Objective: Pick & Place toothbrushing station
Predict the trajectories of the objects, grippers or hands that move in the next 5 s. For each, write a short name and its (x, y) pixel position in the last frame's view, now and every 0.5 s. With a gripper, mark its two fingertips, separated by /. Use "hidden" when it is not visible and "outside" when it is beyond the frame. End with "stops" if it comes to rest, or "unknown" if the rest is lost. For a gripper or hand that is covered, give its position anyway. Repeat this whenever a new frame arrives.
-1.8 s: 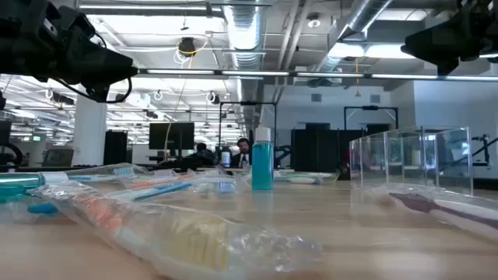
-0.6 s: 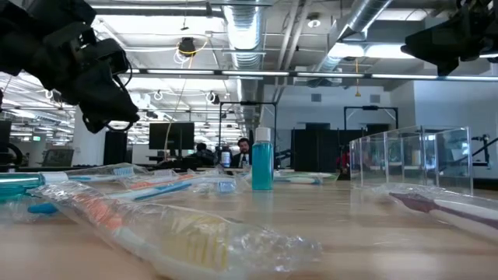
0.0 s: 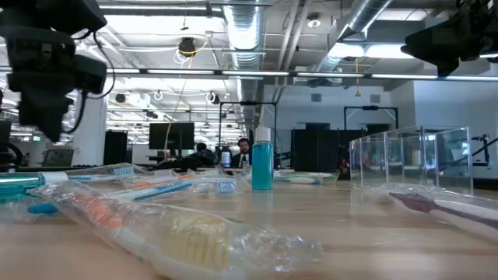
wrapped blue and white toothbrush: (84, 175) (84, 175) (84, 175) (84, 175) (92, 169) (100, 163) (125, 146) (186, 76) (216, 42) (266, 33) (301, 40)
robot's left gripper: (54, 141)/(56, 135) (17, 161)/(19, 157) (9, 180)/(12, 175) (10, 191)/(14, 188) (13, 190)/(15, 190) (44, 178)/(45, 178) (92, 164)/(93, 163) (184, 94)/(184, 92) (213, 66)/(213, 65) (267, 66)/(268, 65) (308, 70)/(309, 69)
robot's right gripper: (406, 41)/(402, 49) (406, 41)/(402, 49) (406, 41)/(402, 49) (406, 41)/(402, 49) (406, 41)/(402, 49) (406, 41)/(402, 49) (406, 41)/(402, 49) (397, 22)/(394, 32) (364, 17)/(363, 26) (345, 27)/(344, 36) (337, 21)/(335, 31)

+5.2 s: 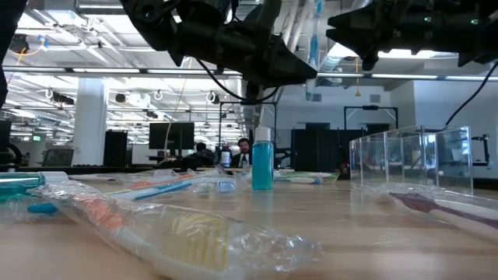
wrapped blue and white toothbrush: (314, 45) (314, 43) (315, 42) (320, 48) (330, 63) (346, 73) (359, 86) (362, 102) (366, 107) (369, 109) (370, 114)
robot's left gripper: (314, 77)/(315, 76) (315, 74)/(315, 73) (314, 75)/(315, 73) (313, 77)/(316, 72) (270, 69)/(272, 63) (242, 77)/(244, 71) (241, 80)/(242, 74) (240, 82)/(241, 76) (234, 93)/(236, 88) stops
robot's right gripper: (327, 24)/(325, 34) (309, 19)/(308, 29) (307, 21)/(307, 22) (314, 20)/(313, 21) (319, 39)/(319, 40) (337, 48)/(337, 49) (351, 64)/(351, 65) (350, 77)/(350, 77) (354, 84)/(354, 84) (357, 82)/(357, 83) (357, 89)/(358, 91)

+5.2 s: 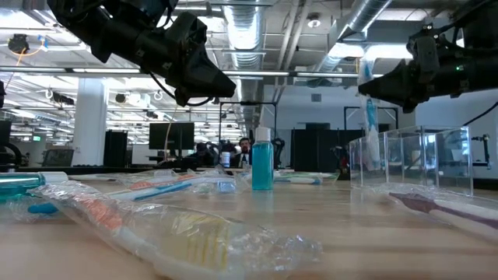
wrapped blue and white toothbrush: (370, 115) (365, 121) (360, 127) (357, 130) stops
robot's left gripper: (234, 94)/(235, 89) (234, 94)/(235, 89) (233, 95)/(235, 90) (226, 106)/(227, 104) (166, 132)/(167, 131) (121, 161)/(121, 160) (112, 172)/(111, 173) (107, 179)/(105, 180) (101, 181)/(97, 181) stops
robot's right gripper: (357, 90)/(358, 91) (359, 101)/(359, 104) (357, 91)/(359, 95) (364, 68)/(365, 75) (366, 50)/(365, 57) stops

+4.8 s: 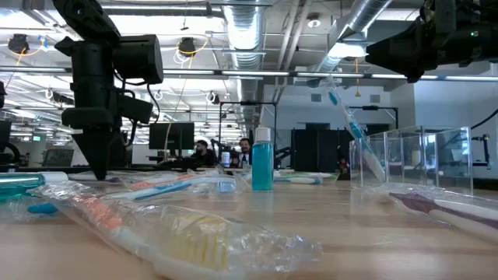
wrapped purple and white toothbrush: (114, 178) (124, 163) (164, 110) (217, 80) (260, 63) (294, 46) stops
robot's left gripper: (100, 179)/(100, 179) (112, 160)/(112, 160) (158, 110)/(158, 110) (212, 80)/(212, 80) (256, 67)/(256, 67) (288, 57)/(289, 57) stops
robot's right gripper: (366, 50)/(365, 57) (366, 50)/(365, 57) (366, 46)/(365, 54) (366, 42)/(365, 50) (357, 39)/(356, 48) (344, 33)/(344, 42) (318, 30)/(319, 40) (313, 24)/(314, 34) (313, 31)/(314, 40) (312, 19)/(312, 29) (310, 15)/(311, 26)

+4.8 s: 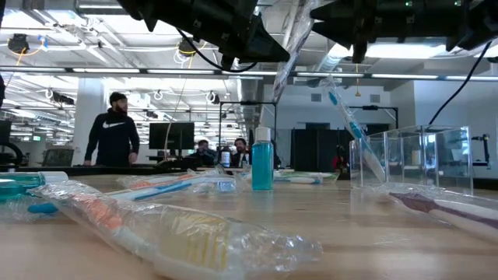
wrapped purple and white toothbrush: (296, 44) (296, 44) (295, 44) (300, 44) (314, 42) (329, 41) (342, 59) (356, 82) (369, 104) (374, 123) (375, 126)
robot's left gripper: (288, 58)/(288, 58) (288, 58)/(288, 58) (288, 59)/(288, 59) (288, 59)/(288, 59) (287, 59)/(288, 58) (278, 48)/(280, 44) (271, 65)/(273, 62) stops
robot's right gripper: (310, 16)/(311, 27) (307, 16)/(307, 25) (295, 18)/(295, 26) (303, 16)/(303, 22) (304, 20)/(304, 21) (326, 21)/(326, 21) (350, 42)/(350, 42) (360, 67)/(360, 67) (364, 83)/(364, 83) (365, 100)/(365, 100) (367, 106)/(368, 108)

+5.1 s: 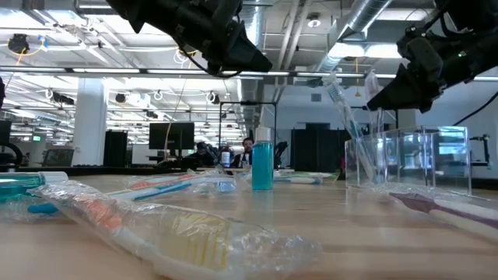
wrapped purple and white toothbrush: (375, 126) (373, 128) (364, 129) (357, 129) stops
robot's left gripper: (269, 70)/(270, 68) (262, 85)/(263, 84) (255, 101)/(257, 100) (264, 137)/(265, 136) (257, 150)/(259, 149) (256, 158)/(257, 158) (243, 168)/(248, 168) (247, 167)/(253, 166) (246, 167)/(253, 165) (247, 168)/(254, 167) (245, 183)/(253, 183)
robot's right gripper: (367, 105)/(368, 107) (366, 89)/(368, 94) (366, 54)/(369, 62) stops

